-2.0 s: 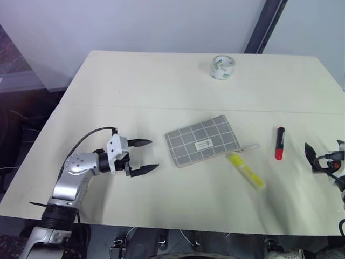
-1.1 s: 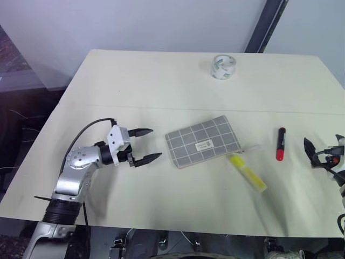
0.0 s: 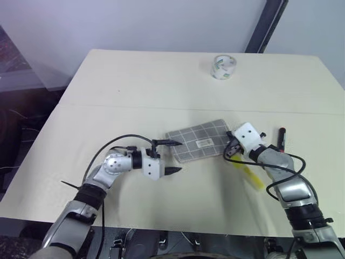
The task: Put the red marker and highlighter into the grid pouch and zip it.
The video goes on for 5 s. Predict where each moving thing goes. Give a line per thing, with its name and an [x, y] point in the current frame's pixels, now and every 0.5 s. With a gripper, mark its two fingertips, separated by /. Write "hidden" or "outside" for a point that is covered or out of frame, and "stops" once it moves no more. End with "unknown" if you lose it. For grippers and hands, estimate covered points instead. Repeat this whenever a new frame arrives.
gray grid pouch: [200, 141] [200, 135] [199, 129] [199, 127] [199, 127] [200, 127] [200, 126] [200, 126] [203, 125] stops
yellow highlighter: [247, 172] [247, 172] [247, 172] [247, 172] [247, 172] [247, 172] [247, 172] [247, 172] [245, 162] [243, 145] [246, 147]
left gripper: [183, 144]/[182, 168] [188, 139]/[186, 156] [187, 137]/[183, 145] [188, 135]/[183, 142] [188, 135]/[183, 141] [188, 134]/[183, 140] [188, 132]/[184, 139] [188, 131]/[184, 137] [189, 131]/[185, 137] [192, 129]/[188, 134] [190, 128]/[186, 134]
right gripper: [226, 139]/[228, 133] [227, 138]/[235, 129] [227, 136]/[244, 124] [231, 141]/[242, 138] [214, 140]/[220, 138] [212, 148]/[220, 145] [224, 159]/[239, 154] [236, 170]/[258, 163] [242, 173]/[260, 165] [243, 156]/[253, 150] [246, 158]/[256, 152]

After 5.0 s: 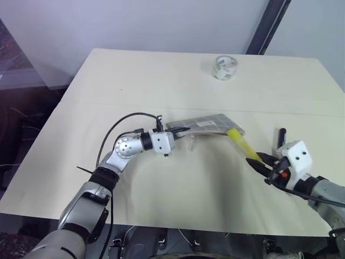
gray grid pouch: [205, 126] [205, 125] [205, 131] [206, 136] [204, 136] [201, 132] [199, 126] [195, 124] [197, 125] [199, 126] [210, 134]
yellow highlighter: [246, 147] [244, 147] [235, 147] [225, 146] hidden hidden hidden hidden hidden hidden hidden
red and black marker: [280, 144] [280, 144] [280, 144] [280, 144] [280, 144] [280, 144] [280, 144] [278, 143] [251, 121] [239, 138] [212, 138]
left gripper: [190, 128]/[186, 134] [190, 129]/[186, 135] [191, 134]/[188, 140] [193, 139]/[189, 144] [191, 138]/[187, 144] [186, 136]/[183, 141] [186, 129]/[182, 134] [182, 128]/[178, 134] [184, 129]/[180, 134] [186, 129]/[182, 135] [196, 135]/[192, 141]
right gripper: [246, 158]/[256, 152] [244, 158]/[254, 152] [235, 155]/[243, 148] [227, 152]/[232, 143] [221, 152]/[232, 139] [223, 155]/[240, 133] [275, 135]/[293, 133] [271, 146]/[280, 144] [252, 129]/[258, 125] [243, 143]/[247, 138] [210, 141]/[216, 137]

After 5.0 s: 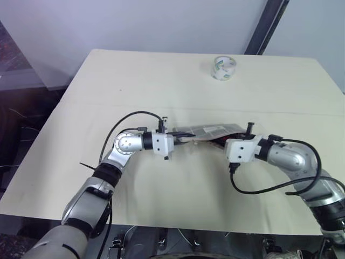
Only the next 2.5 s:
left gripper: [196, 135]/[192, 141] [192, 139]/[188, 144] [199, 138]/[195, 143] [201, 136]/[197, 141] [187, 128]/[186, 136] [152, 111]/[160, 131]
right gripper: [210, 141]/[216, 137] [219, 144]/[234, 120] [204, 146]/[217, 136] [209, 146]/[215, 145] [252, 145]/[260, 142] [250, 165]/[269, 155]

